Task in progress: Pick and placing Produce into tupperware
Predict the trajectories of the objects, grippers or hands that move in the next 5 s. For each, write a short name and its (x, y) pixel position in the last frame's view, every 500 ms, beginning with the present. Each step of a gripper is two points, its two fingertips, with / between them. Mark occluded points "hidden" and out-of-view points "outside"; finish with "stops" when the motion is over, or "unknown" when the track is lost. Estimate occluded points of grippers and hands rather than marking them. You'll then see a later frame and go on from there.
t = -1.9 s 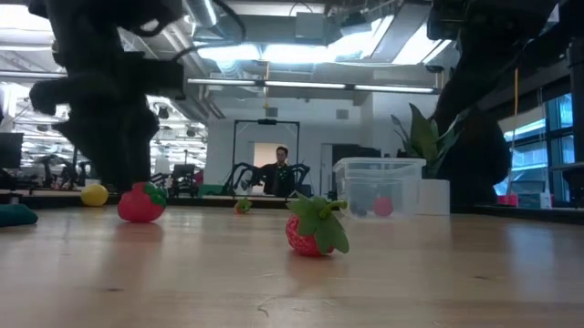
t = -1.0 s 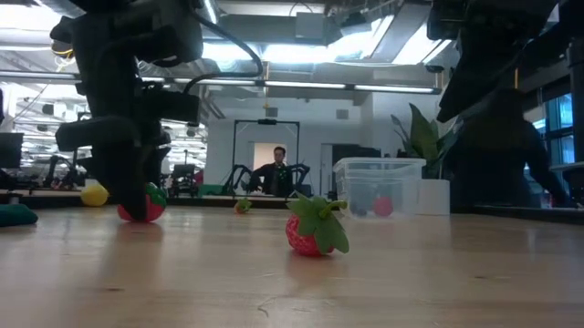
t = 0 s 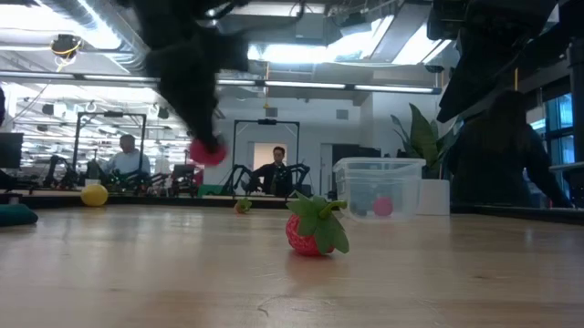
red toy tomato with green top: (208, 150) (300, 74) (359, 100) (371, 150) (368, 172) (365, 193) (363, 202) stops
robot's left gripper: (218, 154)/(216, 154) (326, 38)/(333, 28) (372, 108)/(380, 99) (371, 150)/(382, 143) (364, 163)/(375, 158) (365, 163)/(377, 156) (361, 108)/(369, 102) (256, 114)/(249, 109) (259, 152)/(249, 149) (271, 154)/(266, 155) (261, 171)/(247, 172)
robot's right gripper: (442, 109)/(439, 122) (430, 109)/(435, 121) (438, 86)/(443, 104) (439, 76)/(443, 97) (439, 77)/(443, 97) (439, 77)/(443, 97) (439, 77)/(443, 97) (437, 76)/(441, 96) stops

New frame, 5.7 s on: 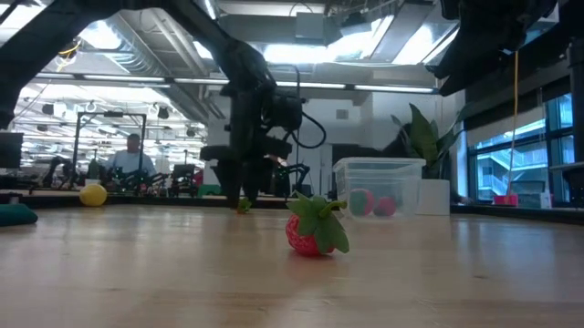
small strawberry with green leaves: (243, 207) (243, 207) (241, 207) (240, 196) (292, 172) (343, 147) (355, 165) (366, 185) (372, 207) stops
robot's left gripper: (250, 208)/(235, 210) (247, 214)/(233, 215) (243, 214)/(236, 215) (241, 203)/(237, 203) (317, 113)/(315, 113) (371, 107)/(371, 107) (363, 166)/(364, 167) (365, 162)/(367, 163) (327, 121)/(327, 122) (306, 138)/(303, 131) (302, 184)/(305, 181)

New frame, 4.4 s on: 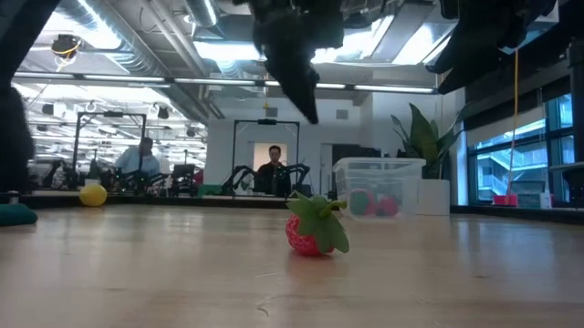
robot's left gripper: (314, 124)/(309, 116) (307, 179)/(310, 175) (304, 196)/(307, 195) (309, 199)/(312, 200) (310, 198)/(313, 199) (312, 197)/(315, 198) (311, 197)/(316, 199) (305, 206)/(313, 208) (294, 226)/(300, 233) (286, 230)/(290, 236) (281, 232)/(283, 237)

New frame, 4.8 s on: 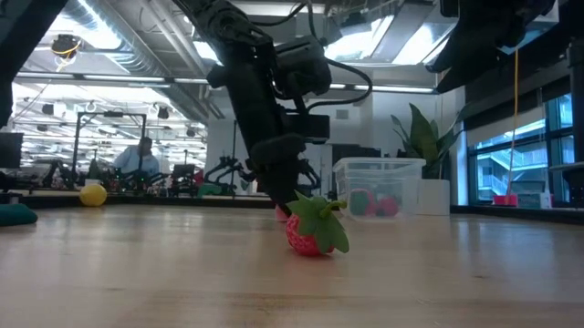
pink round toy fruit: (286, 211) (282, 211) (279, 210) (329, 155) (368, 125) (382, 167) (400, 205) stops
robot's left gripper: (282, 231)/(286, 237) (280, 233)/(281, 237) (286, 225)/(287, 227) (342, 138)/(344, 137) (371, 140)/(376, 138) (378, 145)/(384, 143) (377, 141)/(385, 139) (325, 106)/(323, 87) (260, 77)/(235, 29) (145, 61)/(124, 11) (56, 77)/(39, 31)

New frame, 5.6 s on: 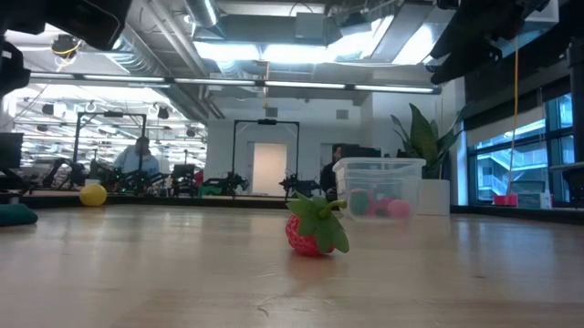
dark toy fruit: hidden hidden hidden hidden hidden hidden hidden hidden hidden (358, 154) (374, 193)
robot's left gripper: outside outside outside outside outside outside outside (264, 94)/(273, 85) (337, 111)/(344, 105) (354, 170)/(362, 163) (379, 138)/(388, 124)
robot's right gripper: (432, 57)/(431, 83) (432, 57)/(431, 83) (432, 58)/(431, 83) (433, 58)/(431, 83) (433, 58)/(431, 83) (433, 58)/(431, 82) (433, 58)/(431, 82) (424, 45)/(422, 73) (451, 82)/(456, 104) stops

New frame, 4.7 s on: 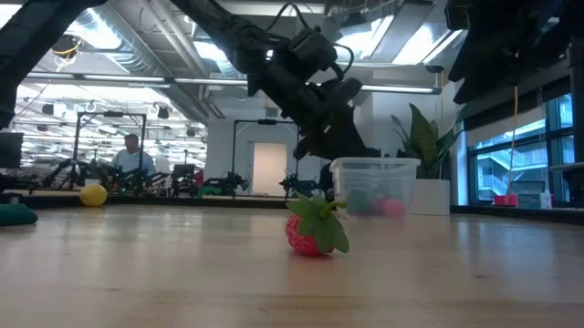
dark toy fruit: (363, 162) (380, 210) stops
robot's left gripper: (358, 166)/(367, 158) (393, 101)/(401, 84) (399, 45)/(400, 15) (308, 45)/(301, 20) (238, 43)/(229, 18) (132, 89)/(108, 69) (51, 158)/outside (21, 160)/outside (4, 159)/outside stops
robot's right gripper: (451, 82)/(455, 104) (451, 82)/(456, 104) (450, 81)/(454, 103) (433, 17)/(417, 51) outside/(388, 34) (359, 10)/(354, 62) (285, 82)/(323, 125) (282, 138)/(330, 160) (280, 174)/(331, 188) (284, 229)/(337, 231) (273, 226)/(326, 231)

